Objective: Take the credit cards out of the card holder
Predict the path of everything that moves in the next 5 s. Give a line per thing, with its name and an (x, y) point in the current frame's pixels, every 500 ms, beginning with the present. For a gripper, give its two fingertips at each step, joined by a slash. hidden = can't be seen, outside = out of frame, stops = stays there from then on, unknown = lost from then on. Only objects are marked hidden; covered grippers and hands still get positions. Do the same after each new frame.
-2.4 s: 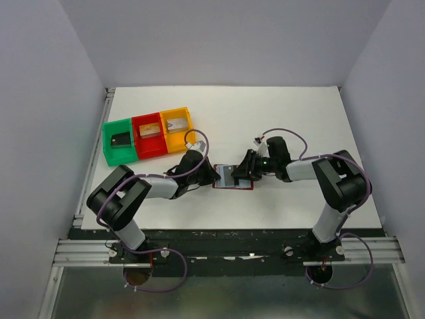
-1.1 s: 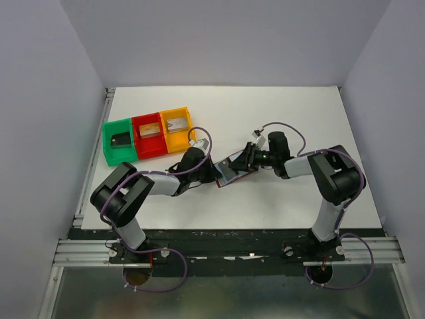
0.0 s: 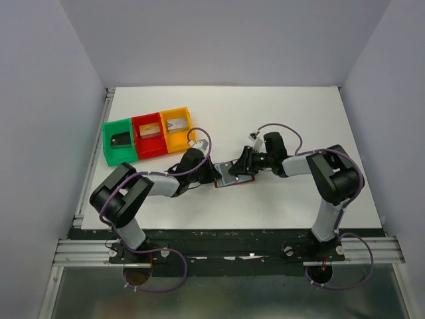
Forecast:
robot's right gripper: (228, 171)/(231, 173) (227, 173)/(230, 174) (227, 174)/(229, 175) (224, 184)/(226, 185) (225, 183)/(228, 185) (226, 176)/(229, 179) (226, 175)/(228, 178) (227, 176)/(229, 178) (228, 178)/(229, 178) (230, 177)/(230, 177) (233, 175)/(233, 175)

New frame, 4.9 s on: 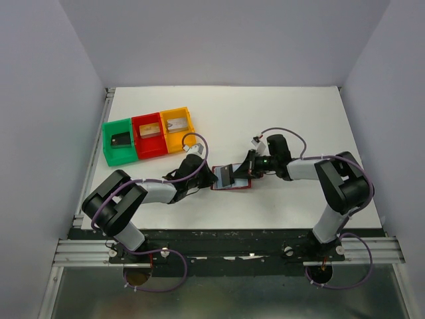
black credit card: (227, 175) (228, 175) (231, 176) (232, 173) (233, 169) (228, 180) (223, 192) (222, 193) (214, 180) (191, 172) (183, 172)
robot's left gripper: (218, 178)/(218, 178) (218, 179)/(218, 179) (214, 182)/(214, 182) (209, 185)/(209, 185) (205, 173)/(212, 173) (202, 160)/(210, 168) (215, 177)/(216, 185) (218, 184)/(218, 187) (217, 184)/(217, 184) (184, 165)/(184, 165) (176, 167)/(176, 167)
robot's right gripper: (233, 175)/(233, 175) (234, 175)/(234, 175) (237, 176)/(237, 176) (242, 176)/(242, 176) (244, 167)/(244, 167) (235, 181)/(235, 181) (230, 191)/(230, 191) (228, 191)/(228, 191) (228, 187)/(233, 181) (245, 171)/(254, 167) (241, 181)/(249, 179)

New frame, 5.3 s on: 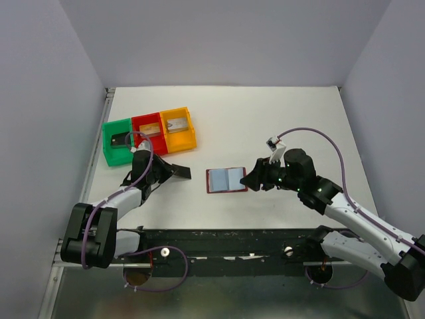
robot's left gripper: (177, 167)/(177, 167) (174, 169)/(177, 167) (169, 168)/(174, 164) (165, 166)/(175, 161) (185, 171)/(203, 166) (205, 174)/(216, 173) (210, 177)/(220, 176) (210, 179)/(221, 177) (211, 180)/(221, 179) (216, 180)/(225, 180) (220, 180)/(228, 180)
robot's right gripper: (241, 180)/(249, 177) (241, 180)/(249, 177) (241, 181)/(250, 178) (249, 178)/(263, 178) (255, 179)/(266, 181) (253, 178)/(256, 178) (253, 176)/(253, 176) (250, 177)/(250, 177) stops

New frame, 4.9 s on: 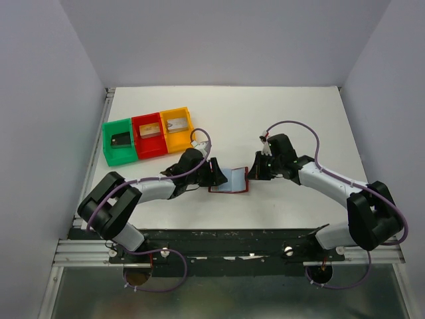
robot's left gripper: (219, 180)/(228, 180) (229, 178)/(237, 179) (240, 179)/(248, 182) (234, 176)/(242, 179) (209, 171)/(209, 171) (210, 177)/(210, 177) (210, 179)/(210, 179) stops
robot's right gripper: (248, 177)/(248, 177) (248, 177)/(248, 177) (249, 178)/(249, 178) (254, 177)/(263, 177) (237, 169)/(238, 169) (228, 177)/(230, 177) (224, 177)/(229, 178) (223, 179)/(227, 180) stops

